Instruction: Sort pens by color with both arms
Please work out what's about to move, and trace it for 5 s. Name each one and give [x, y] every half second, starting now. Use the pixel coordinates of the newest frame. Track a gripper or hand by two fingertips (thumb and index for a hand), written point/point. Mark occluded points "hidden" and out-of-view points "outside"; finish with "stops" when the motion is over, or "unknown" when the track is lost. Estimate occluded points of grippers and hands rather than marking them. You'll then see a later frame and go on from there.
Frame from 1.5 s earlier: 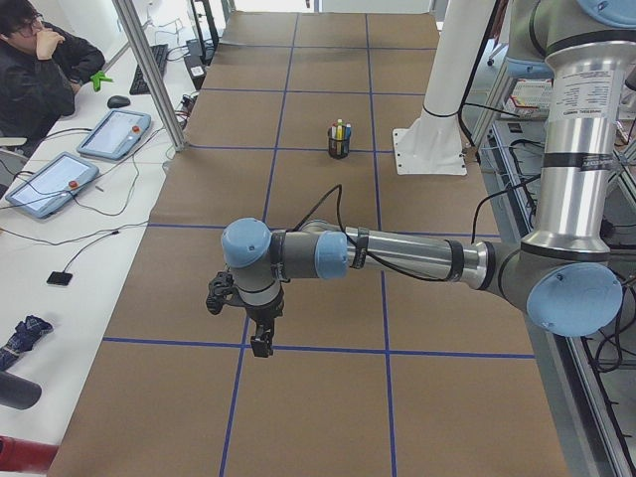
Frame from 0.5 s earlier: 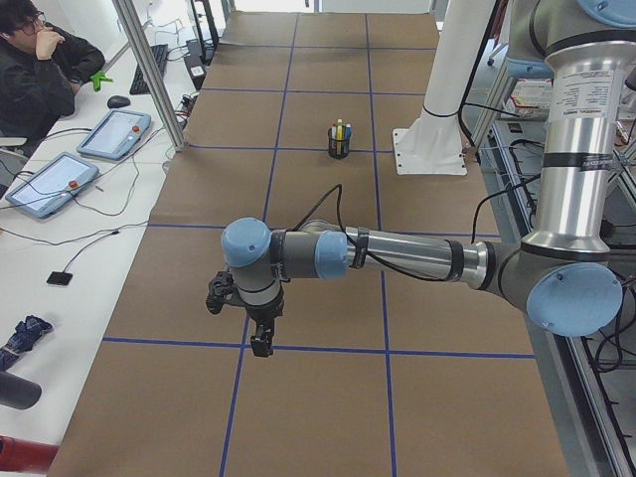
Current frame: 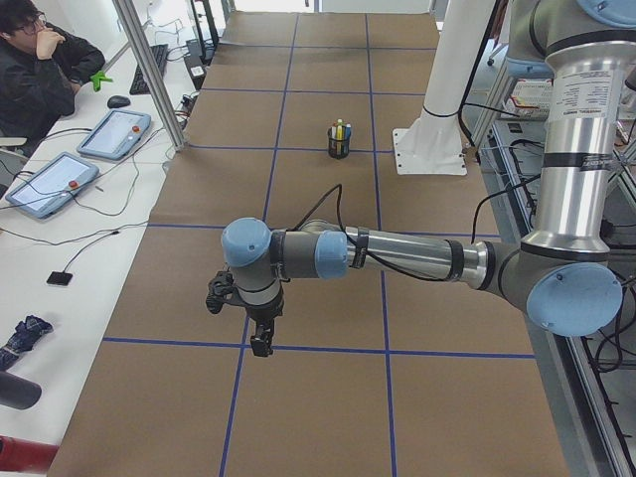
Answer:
robot's left gripper: [268, 352]/[278, 317] [268, 352]/[278, 317] [268, 352]/[278, 317] [267, 351]/[277, 315] [267, 351]/[277, 315] [267, 351]/[277, 315] [267, 350]/[276, 315] [262, 343]/[272, 308] [256, 329]/[267, 294] [255, 324]/[266, 290] [256, 322]/[267, 288]
robot's right gripper: [308, 8]/outside [308, 8]/outside [308, 7]/outside [308, 8]/outside [308, 8]/outside [307, 7]/outside [304, 7]/outside [302, 22]/[301, 14] [301, 45]/[302, 37] [315, 61]/[316, 53] [338, 78]/[337, 70]

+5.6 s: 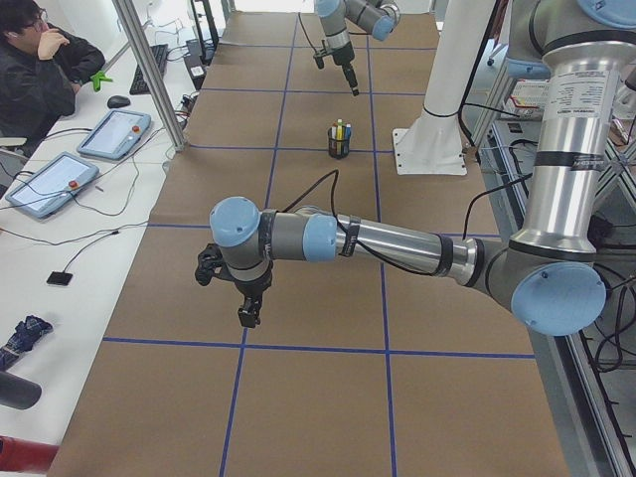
hand (person's left) on the right: [41, 38]/[45, 30] outside outside outside outside outside outside outside outside [147, 57]/[158, 54] [149, 57]/[160, 54]
robot's right gripper: [357, 98]/[353, 88] [358, 113]/[355, 102] [354, 119]/[351, 108] [358, 128]/[354, 115] [357, 132]/[354, 120] [354, 132]/[352, 122] [350, 132]/[349, 122] [351, 133]/[350, 125] stops

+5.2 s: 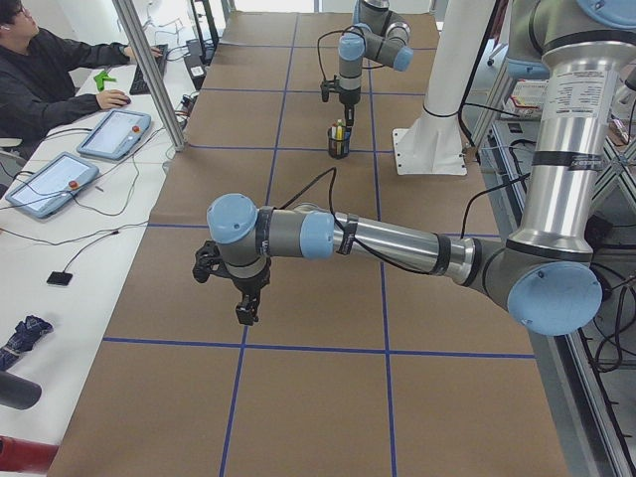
blue marker pen: [344, 139] [344, 132] [345, 125] [348, 113] [342, 98] [327, 85] [296, 76] [275, 79] [269, 95] [270, 108] [272, 116]
robot's left gripper: [254, 319]/[265, 284] [253, 318]/[264, 283] [252, 317]/[263, 283] [252, 317]/[263, 283] [252, 317]/[264, 283] [253, 314]/[263, 280] [252, 313]/[261, 278] [251, 316]/[260, 281] [248, 320]/[257, 286] [245, 325]/[253, 290] [245, 328]/[253, 293]
robot's right gripper: [348, 132]/[348, 129] [346, 128]/[346, 126] [346, 119]/[346, 116] [350, 105]/[350, 102] [349, 89]/[349, 87] [333, 71]/[334, 69] [300, 62]/[301, 60] [281, 73]/[282, 70] [274, 97]/[275, 94] [277, 107]/[278, 105] [278, 113]/[278, 111]

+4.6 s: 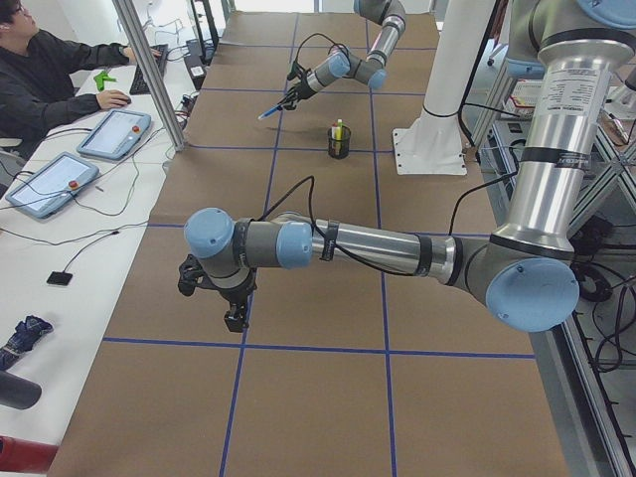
blue marker pen: [270, 111] [272, 118] [274, 125] [276, 131] stops
robot's left gripper: [245, 325]/[253, 290] [245, 330]/[253, 295] [244, 331]/[252, 296] [244, 330]/[252, 295] [237, 322]/[245, 287] [215, 263]/[223, 232] [243, 191]/[246, 167] [284, 155]/[283, 135] [313, 135]/[311, 117] [328, 130]/[326, 114] [330, 132]/[329, 122]
robot's right gripper: [278, 109]/[279, 107] [279, 115]/[279, 113] [281, 119]/[282, 116] [281, 120]/[281, 116] [277, 120]/[278, 107] [270, 96]/[270, 83] [267, 69]/[269, 58] [275, 56]/[278, 47] [279, 57]/[282, 48] [283, 63]/[285, 54] [284, 64]/[286, 55]

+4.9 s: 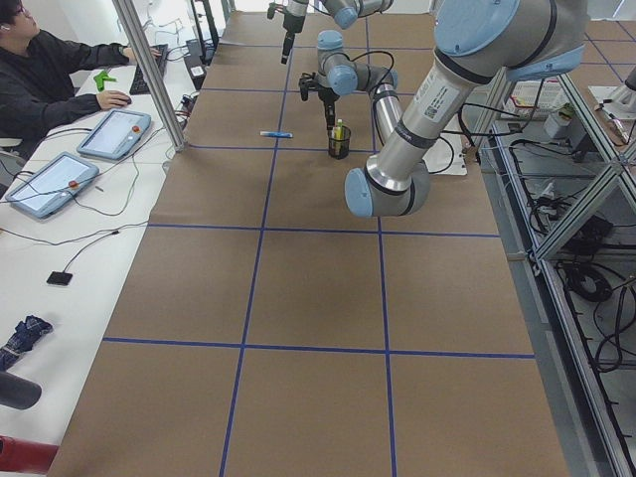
white marker with red cap: [336, 140] [336, 140] [336, 140] [336, 140] [336, 140] [335, 136] [331, 126] [327, 116] [310, 115] [291, 115] [276, 116]
hand (person's left) on the right: [149, 57]/[161, 54] [128, 72]/[142, 72] [128, 76]/[141, 75] [129, 78]/[141, 76] [129, 78]/[141, 76] [124, 76]/[135, 73] [110, 70]/[118, 65] [97, 63]/[101, 57] [75, 56]/[79, 49] [53, 49]/[58, 41] [35, 44]/[40, 35]
robot's left gripper: [330, 132]/[329, 121] [331, 133]/[330, 123] [333, 133]/[332, 124] [335, 132]/[334, 125] [335, 131]/[334, 128] [335, 129]/[335, 125] [339, 119]/[339, 116] [331, 108]/[331, 105] [313, 104]/[312, 101] [289, 109]/[288, 105] [282, 111]/[281, 107]

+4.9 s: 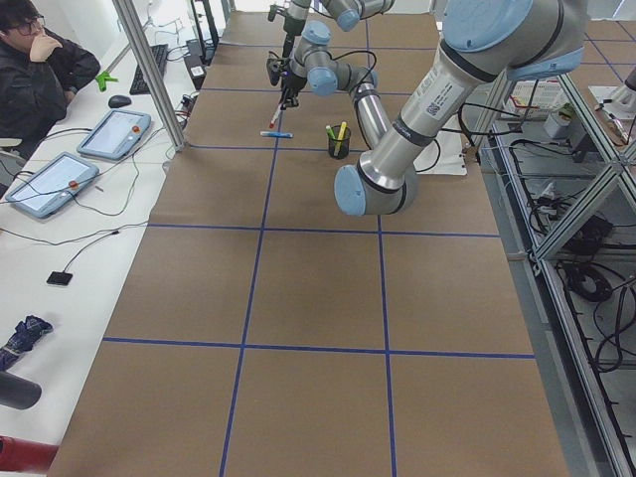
white marker with red cap: [276, 114] [274, 122] [272, 130] [268, 131] [265, 131] [265, 136] [268, 143] stops
robot's left gripper: [282, 110]/[281, 106] [282, 119]/[281, 115] [279, 129]/[279, 125] [277, 127]/[277, 123] [272, 127]/[272, 123] [269, 133]/[269, 129] [271, 136]/[270, 124] [273, 122]/[271, 102] [259, 133]/[259, 115] [247, 149]/[248, 129] [246, 154]/[247, 134]
robot's right gripper: [283, 66]/[285, 56] [283, 68]/[285, 58] [284, 70]/[286, 60] [284, 71]/[286, 60] [284, 72]/[286, 61] [284, 73]/[286, 62] [284, 73]/[286, 62] [284, 73]/[285, 62] [290, 83]/[289, 72] [313, 99]/[308, 89] [332, 114]/[325, 104]

